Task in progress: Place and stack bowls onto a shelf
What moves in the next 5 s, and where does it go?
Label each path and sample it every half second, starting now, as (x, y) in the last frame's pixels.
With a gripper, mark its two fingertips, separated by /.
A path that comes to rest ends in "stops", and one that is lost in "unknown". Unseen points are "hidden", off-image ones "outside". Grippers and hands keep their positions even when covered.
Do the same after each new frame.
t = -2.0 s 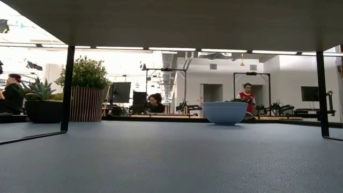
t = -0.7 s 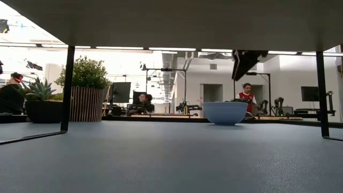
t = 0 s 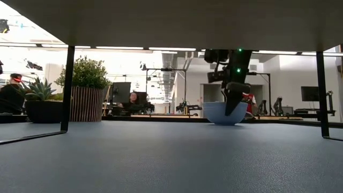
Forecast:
blue bowl: (225, 113) (213, 64) hidden hidden hidden hidden hidden hidden hidden hidden hidden

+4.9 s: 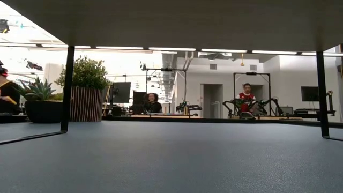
right gripper: outside outside outside outside outside outside (296, 65)/(291, 65) (295, 71)/(290, 70) (294, 75)/(290, 74) stops

